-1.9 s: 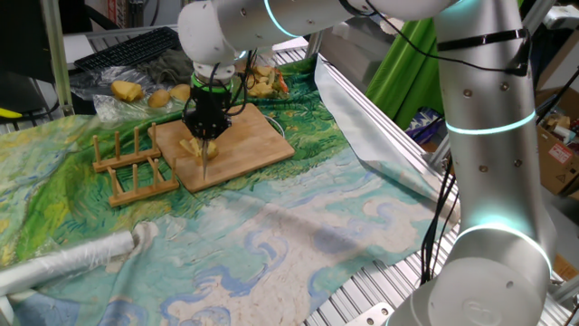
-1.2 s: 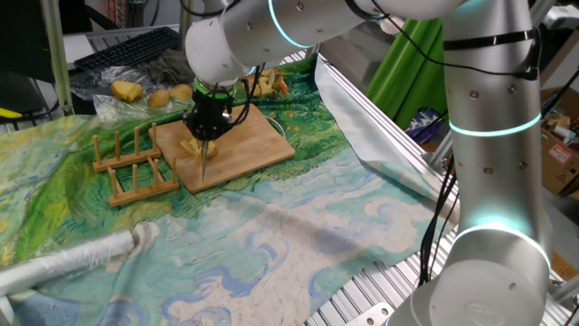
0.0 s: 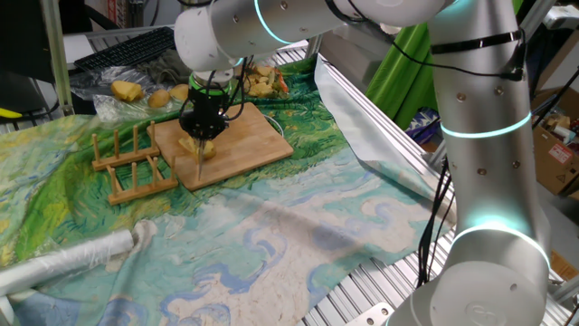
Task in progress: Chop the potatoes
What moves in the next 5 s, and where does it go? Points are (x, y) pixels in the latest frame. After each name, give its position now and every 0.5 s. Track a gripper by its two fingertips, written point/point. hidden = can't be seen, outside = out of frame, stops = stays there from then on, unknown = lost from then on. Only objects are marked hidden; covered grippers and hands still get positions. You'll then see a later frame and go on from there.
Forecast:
kitchen knife: (201, 150) (202, 152) (201, 153) (202, 150) (201, 147) (200, 147) (199, 146) (195, 148) (199, 144) (208, 141) (212, 140)
gripper: (200, 145)/(200, 145) (201, 146)/(202, 146) (201, 147)/(202, 147) (202, 145)/(202, 145) (201, 144)/(202, 144) (201, 143)/(201, 143) (200, 144)/(200, 144) (196, 145)/(196, 146) (198, 142)/(199, 142) (207, 137)/(208, 137) (209, 137)/(210, 137)

